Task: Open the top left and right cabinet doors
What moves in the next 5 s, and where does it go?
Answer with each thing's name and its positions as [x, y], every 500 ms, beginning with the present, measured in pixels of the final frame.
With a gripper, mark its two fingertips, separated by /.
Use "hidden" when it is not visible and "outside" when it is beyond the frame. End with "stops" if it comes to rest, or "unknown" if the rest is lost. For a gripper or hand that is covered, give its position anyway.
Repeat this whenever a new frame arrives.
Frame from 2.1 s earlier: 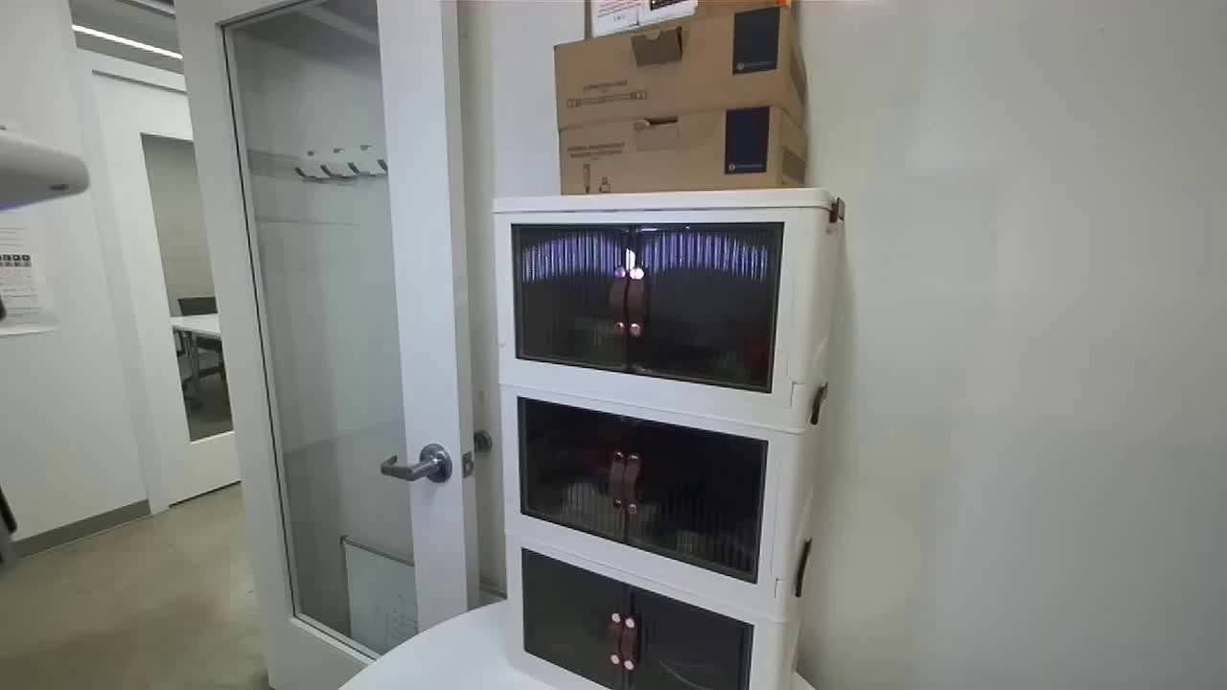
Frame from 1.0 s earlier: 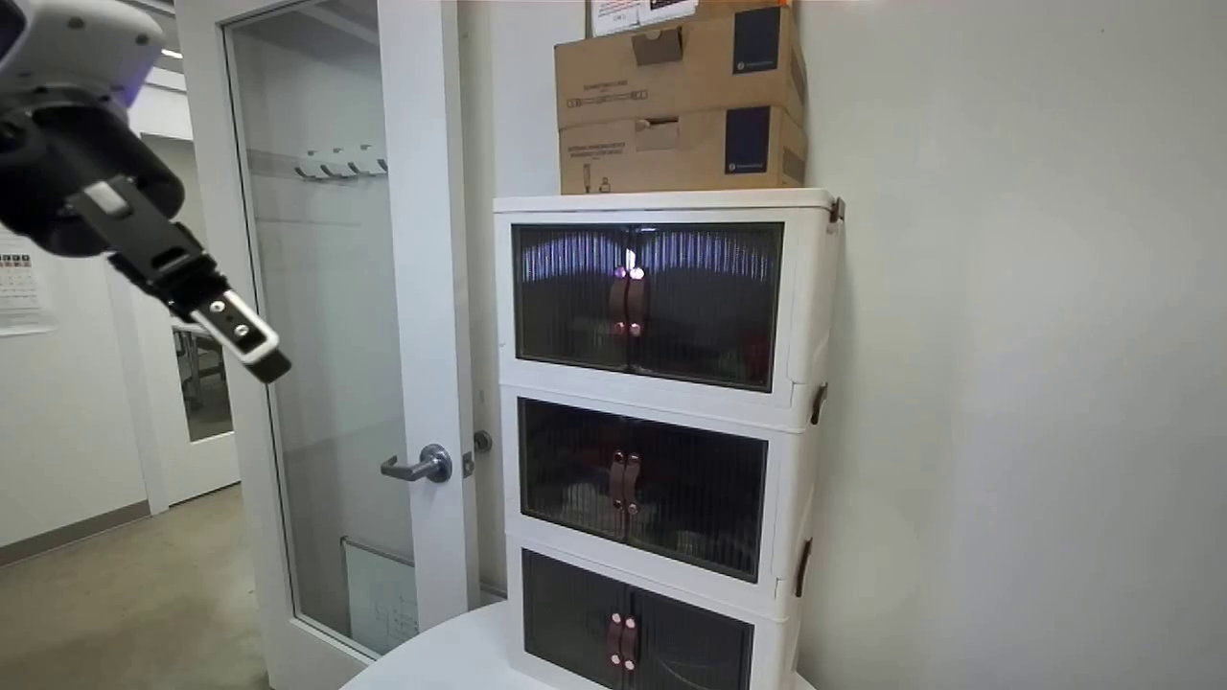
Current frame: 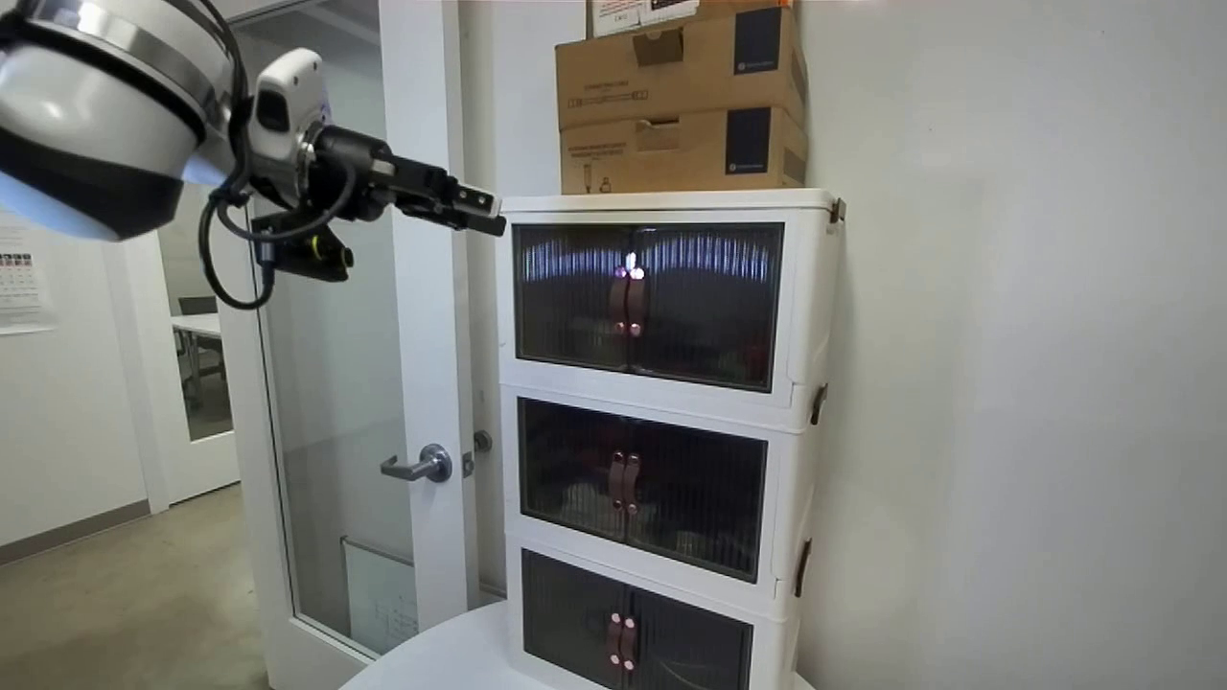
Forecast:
gripper: [498, 204]/[502, 221] [516, 254]/[514, 264] [557, 256]/[551, 262] [579, 274]/[572, 279] [585, 278]/[580, 284] [584, 280]/[579, 286] [584, 278]/[579, 284] [581, 267]/[575, 272] [598, 280]/[591, 281] [624, 298]/[617, 297] [638, 314]/[630, 312]

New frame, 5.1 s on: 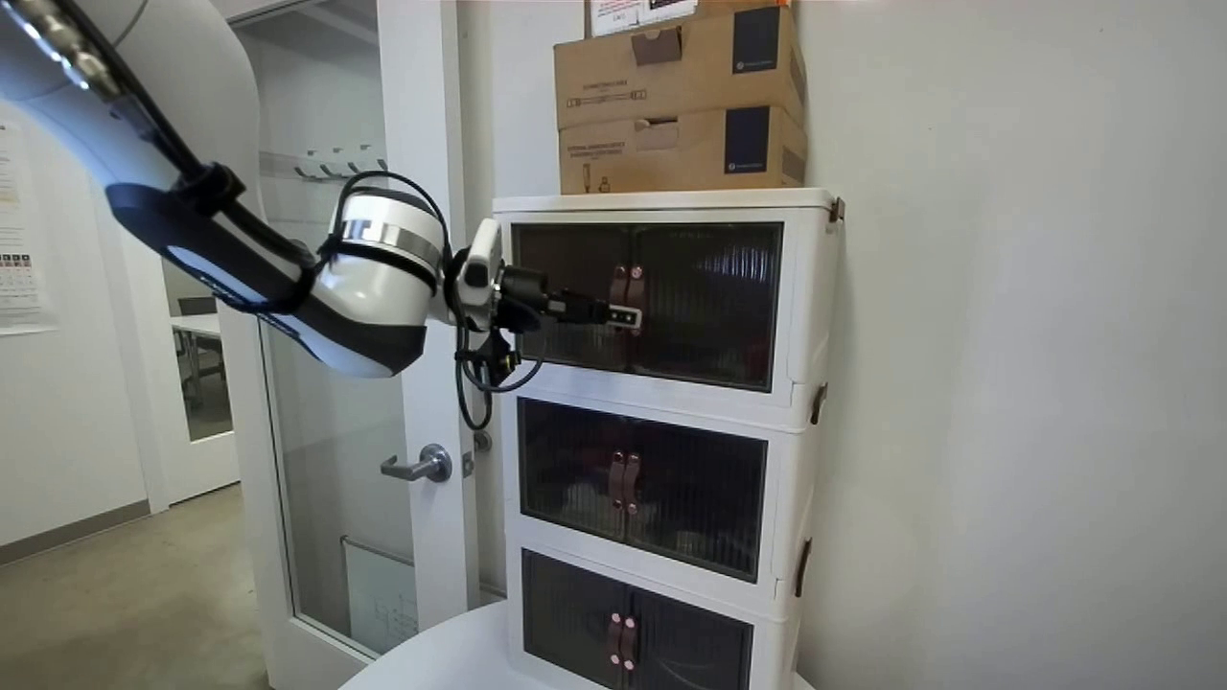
gripper: [638, 315]/[630, 312] [634, 300]/[625, 298] [645, 282]/[642, 281] [613, 297]/[605, 291] [593, 297]/[581, 291] [616, 306]/[604, 299] [641, 304]/[623, 296] [624, 310]/[618, 300] [581, 320]/[587, 309] [539, 333]/[540, 319] [534, 280]/[527, 264]

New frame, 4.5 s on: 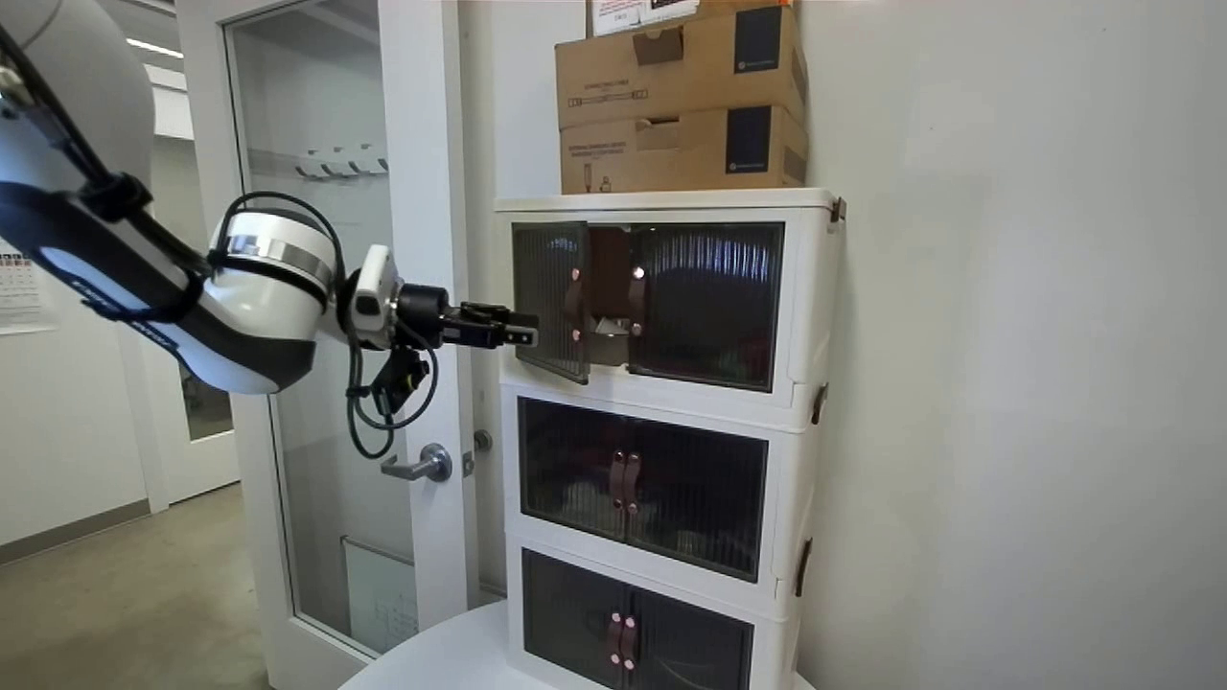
gripper: [537, 333]/[536, 318] [536, 273]/[528, 257] [546, 181]/[533, 165] [523, 169]/[531, 163] [437, 192]/[463, 206] [420, 196]/[448, 211] [420, 197]/[447, 211] [412, 228]/[440, 241] [434, 313]/[433, 315] [412, 367]/[396, 351] [381, 365]/[376, 362]

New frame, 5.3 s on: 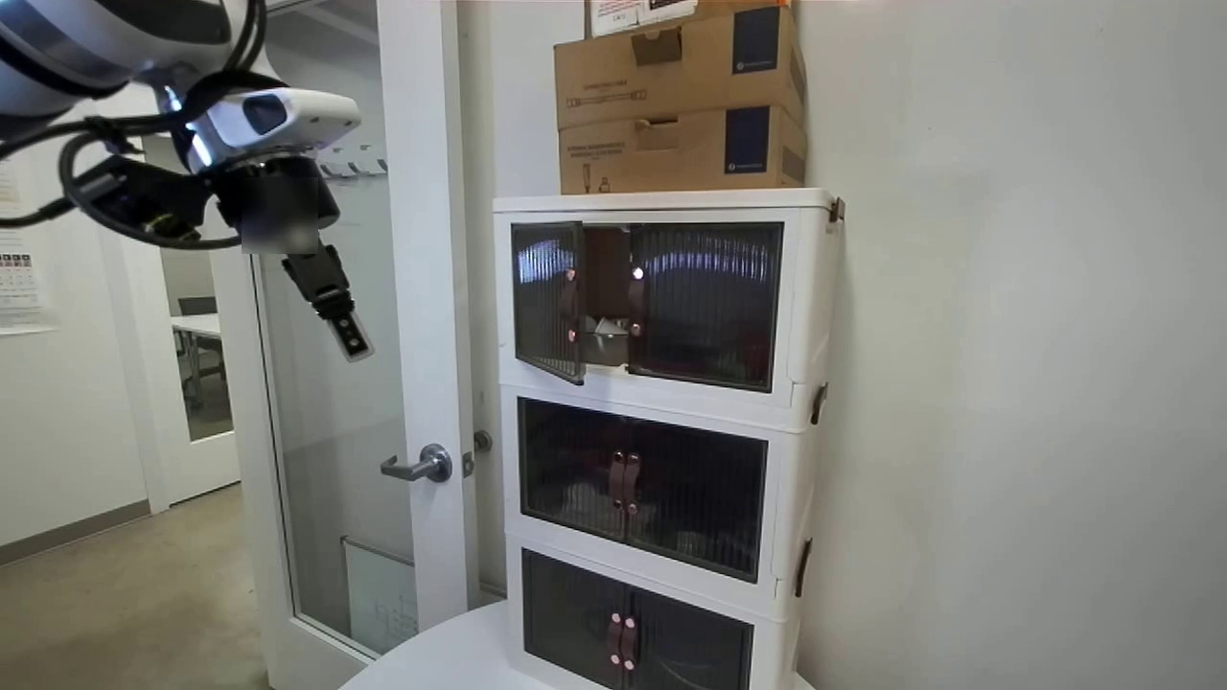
dark translucent cabinet door with brown handle: [548, 301] [548, 301] [548, 301] [548, 301] [548, 301] [548, 301] [547, 301] [537, 302] [520, 304] [511, 305] [508, 305]
gripper: [369, 355]/[367, 351] [352, 353]/[333, 348] [362, 302]/[306, 305] [520, 269]/[436, 291] [580, 206]/[502, 236] [598, 215]/[536, 246] [599, 236]/[542, 266] [558, 231]/[499, 256] [519, 213]/[460, 237] [506, 214]/[442, 237] [536, 155]/[467, 180]

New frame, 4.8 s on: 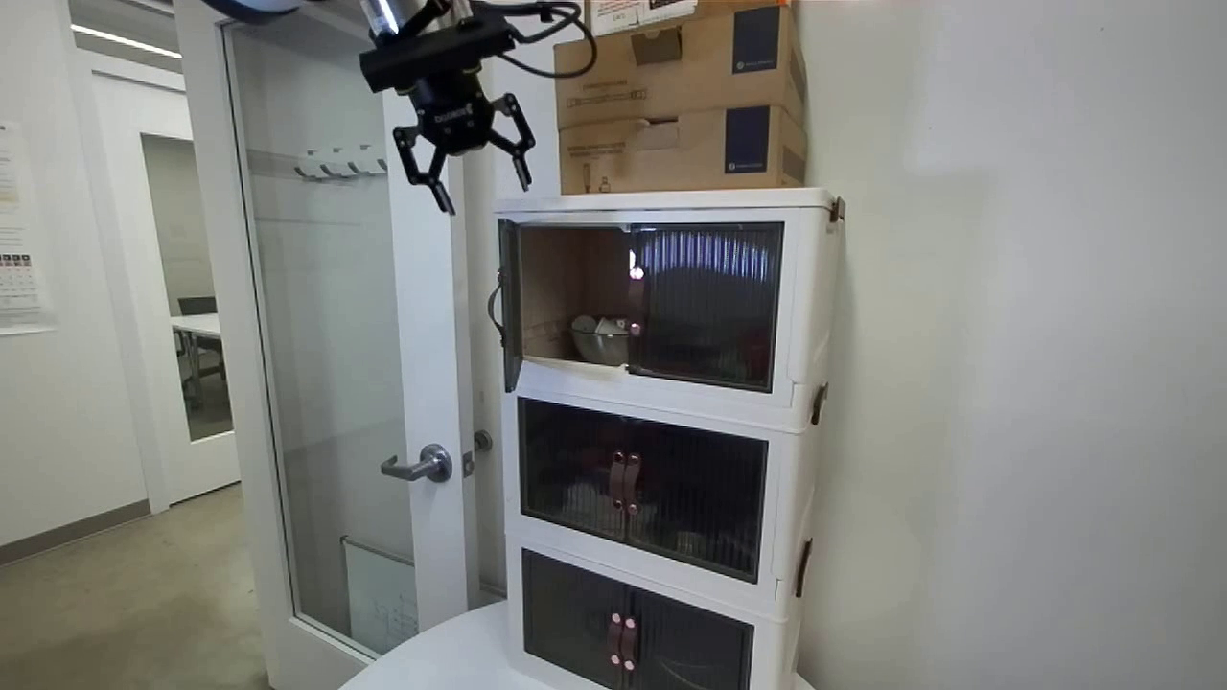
gripper: [526, 189]/[459, 214] [567, 123]/[493, 146] [660, 173]/[573, 182] [677, 213]/[588, 220] [678, 211]/[588, 218] [678, 211]/[588, 218] [655, 243]/[568, 244] [661, 244]/[579, 239] [675, 260]/[601, 248] [672, 285]/[603, 275] [670, 288]/[606, 277]

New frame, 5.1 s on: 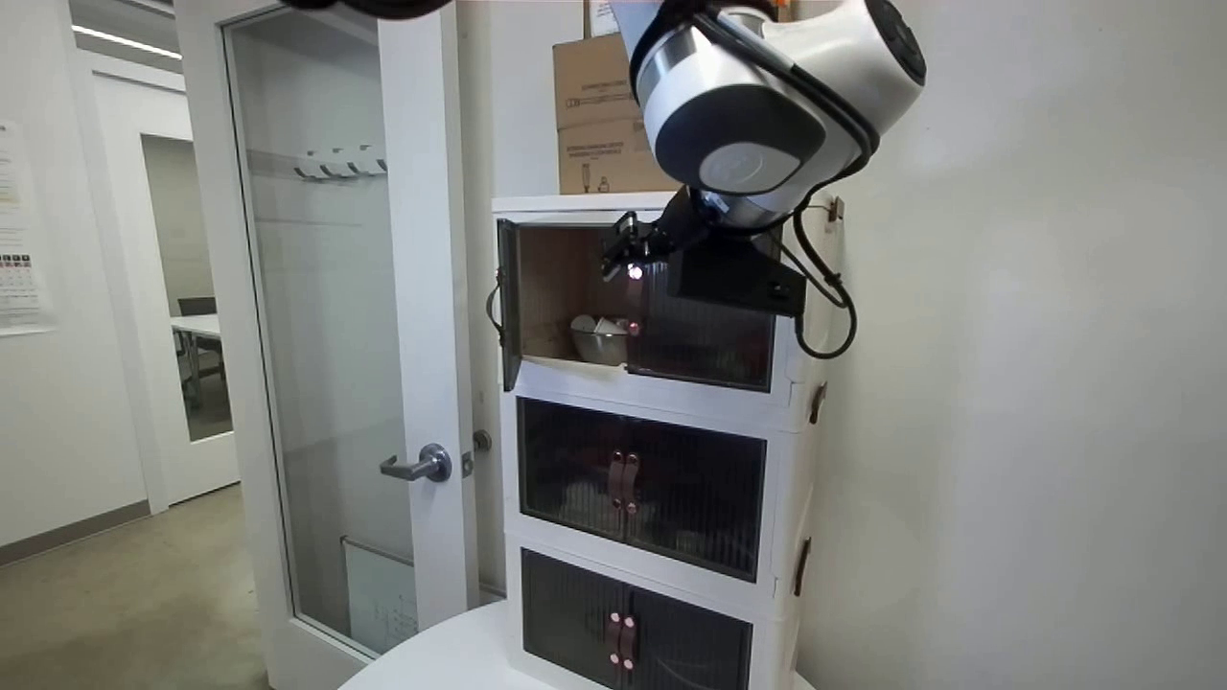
gripper: [670, 292]/[606, 281] [659, 315]/[598, 304] [656, 304]/[595, 296] [667, 264]/[606, 259] [667, 262]/[606, 253] [663, 322]/[604, 310] [654, 340]/[595, 329] [657, 280]/[596, 271] [632, 267]/[572, 257] [637, 289]/[577, 278] [646, 308]/[586, 295]

